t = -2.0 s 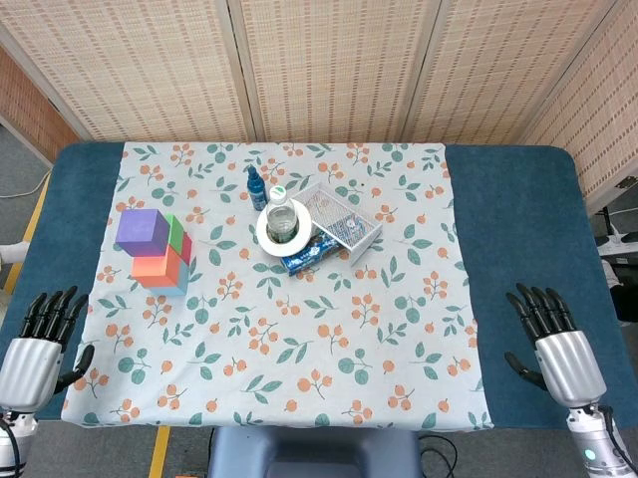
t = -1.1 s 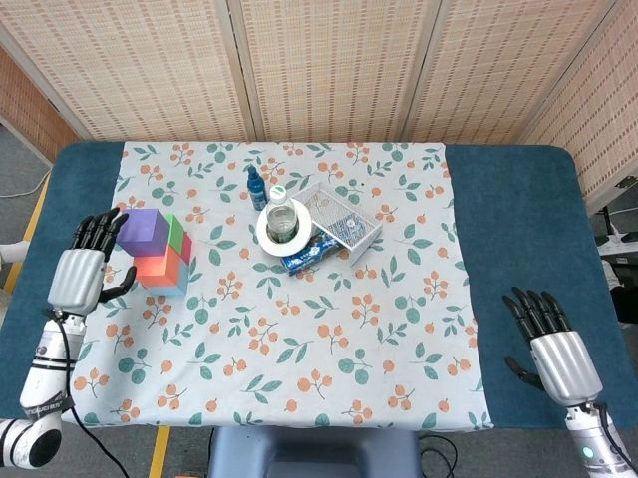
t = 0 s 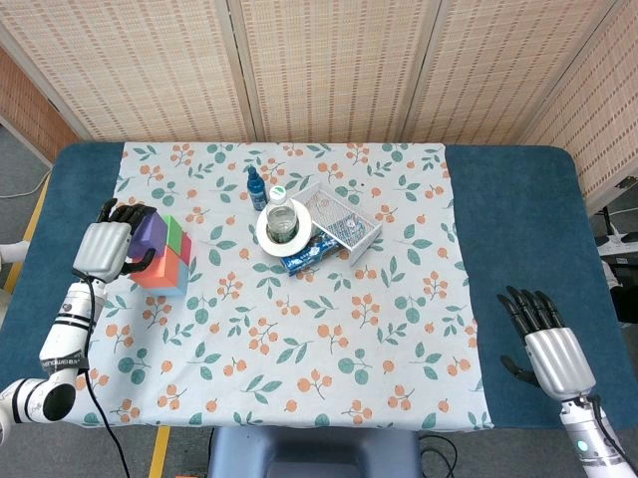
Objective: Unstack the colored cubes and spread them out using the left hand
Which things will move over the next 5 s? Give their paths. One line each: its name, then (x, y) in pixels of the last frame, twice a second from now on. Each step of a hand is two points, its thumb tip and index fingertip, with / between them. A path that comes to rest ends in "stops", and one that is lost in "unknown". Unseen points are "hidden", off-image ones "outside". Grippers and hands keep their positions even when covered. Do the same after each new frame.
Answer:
purple cube: (143, 234) (141, 226) (137, 289) (119, 326) (118, 331) (132, 337) stops
orange cube: (157, 266) (157, 266) (157, 266) (157, 266) (157, 266) (157, 266) (157, 266) (158, 267) (170, 289) (215, 334) (224, 324)
light blue cube: (166, 276) (166, 276) (166, 276) (166, 276) (166, 276) (166, 276) (166, 276) (166, 276) (172, 282) (198, 304) (203, 295)
left robot hand: (153, 250)/(155, 209) (150, 243)/(152, 201) (142, 308)/(150, 266) (125, 346)/(133, 302) (115, 339)/(118, 289) (115, 314)/(110, 262) (146, 299)/(148, 250) (161, 305)/(168, 258) (171, 323)/(181, 281) (196, 356)/(212, 315) (184, 346)/(197, 299)
right robot hand: (502, 357)/(498, 295) (502, 358)/(498, 296) (494, 362)/(489, 300) (489, 366)/(483, 305) stops

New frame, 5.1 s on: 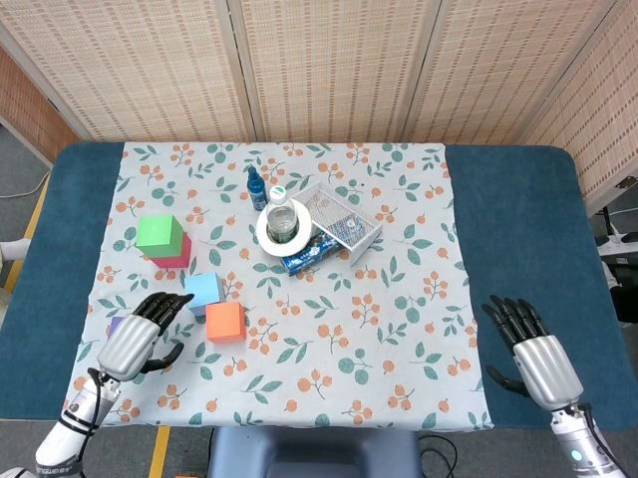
orange cube: (225, 322) (225, 322) (225, 322) (226, 327) (228, 339) (221, 359) (216, 361) stops
green cube: (159, 236) (159, 236) (159, 236) (159, 236) (159, 236) (159, 236) (159, 236) (159, 236) (159, 236) (158, 239) (134, 229)
left robot hand: (181, 345)/(193, 296) (197, 348)/(214, 302) (217, 345)/(239, 301) (225, 345)/(245, 299) (227, 357)/(246, 321) (219, 380)/(239, 339) (202, 355)/(218, 306) (172, 282)/(176, 229) (172, 261)/(175, 210) (172, 255)/(176, 220) (149, 243)/(150, 208)

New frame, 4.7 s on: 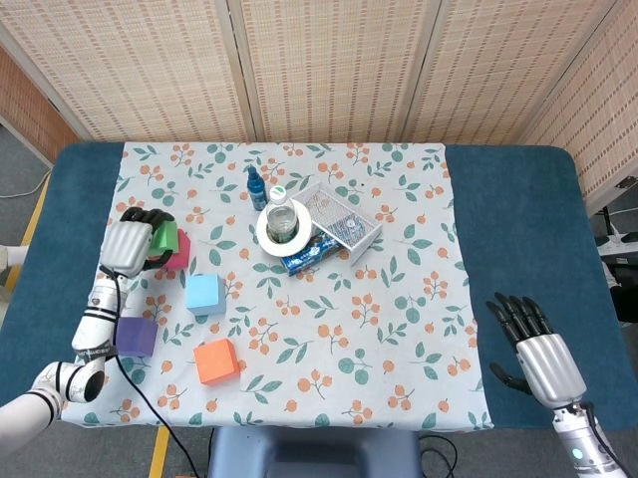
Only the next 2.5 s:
green cube: (155, 237) (125, 232) (117, 259) (113, 275) stops
left robot hand: (170, 252)/(173, 218) (140, 246)/(139, 210) (131, 273)/(129, 232) (126, 288)/(123, 242) (126, 318)/(127, 269) (127, 368)/(133, 318)
right robot hand: (491, 364)/(486, 303) (490, 366)/(485, 304) (486, 369)/(480, 308) (483, 372)/(477, 310) (483, 374)/(475, 313) (481, 376)/(474, 316)

